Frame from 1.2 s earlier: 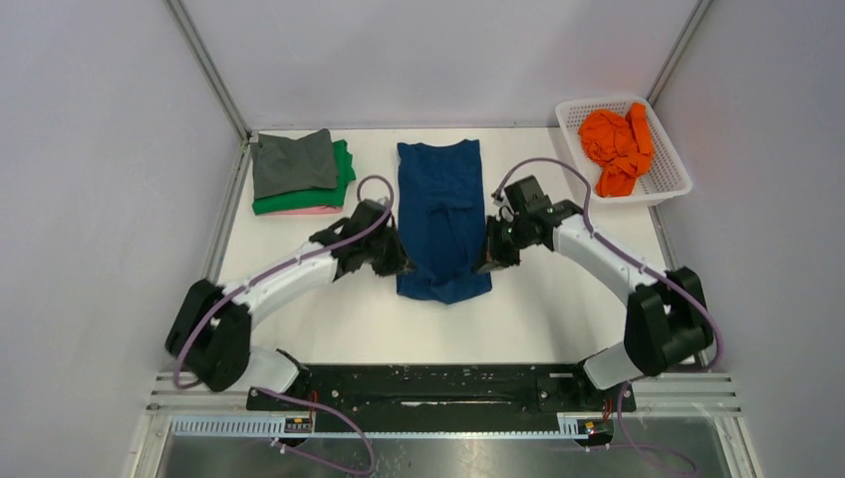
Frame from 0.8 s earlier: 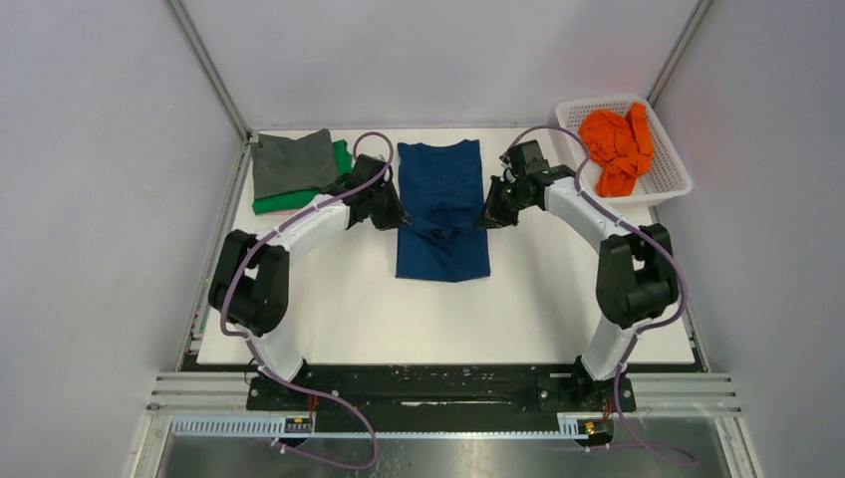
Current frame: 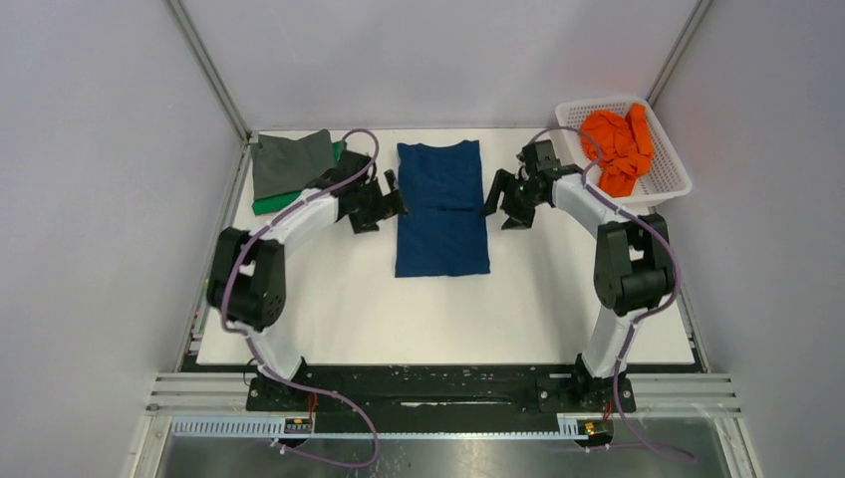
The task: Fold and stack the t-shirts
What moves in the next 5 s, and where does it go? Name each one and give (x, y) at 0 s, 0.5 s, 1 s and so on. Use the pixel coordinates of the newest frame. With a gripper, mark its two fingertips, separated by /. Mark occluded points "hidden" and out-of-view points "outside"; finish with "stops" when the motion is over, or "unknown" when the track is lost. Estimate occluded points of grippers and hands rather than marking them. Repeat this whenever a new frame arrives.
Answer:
blue t-shirt with cartoon print: (441, 210) (441, 210) (442, 210) (446, 254) (444, 246) (446, 236) (446, 232) (446, 231) (438, 220) (404, 182) (362, 160)
robot's left gripper: (380, 227)/(411, 213) (388, 275)/(411, 265) (406, 274)/(407, 274) (400, 309)/(401, 308) (399, 238)/(399, 238) (401, 203)/(402, 203) (401, 193)/(413, 187) (396, 223)/(417, 214) (415, 223)/(417, 222) (383, 162)/(385, 162) (339, 134)/(341, 134)
robot's right gripper: (479, 216)/(502, 226) (478, 263)/(495, 270) (484, 272)/(484, 272) (493, 319)/(493, 319) (489, 255)/(489, 255) (490, 219)/(490, 219) (488, 197)/(495, 206) (489, 197)/(510, 218) (497, 200)/(521, 219) (509, 197)/(537, 212) (517, 199)/(548, 211)

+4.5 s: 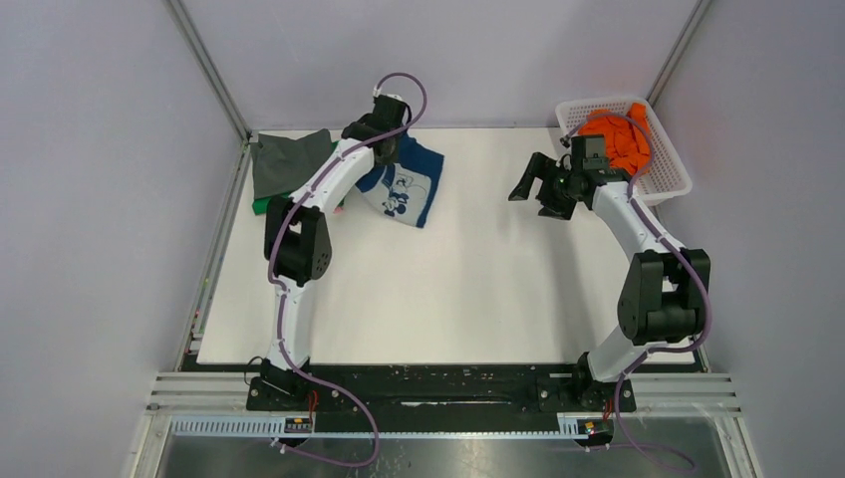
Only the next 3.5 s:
blue t-shirt with cartoon print: (401, 178) (358, 159) (344, 152) (326, 145) (311, 156) (304, 160) stops
robot's left gripper: (380, 159)/(382, 159) (337, 132)/(339, 132) (322, 125)/(324, 125) (293, 118)/(295, 118) (256, 147)/(268, 146) (253, 154)/(288, 142) (321, 237)/(355, 227) unknown
robot's right gripper: (510, 197)/(539, 211) (517, 199)/(548, 211) (518, 201)/(548, 214) (518, 202)/(548, 214) (519, 204)/(550, 217) (534, 199)/(567, 213) (531, 252)/(562, 267) unknown

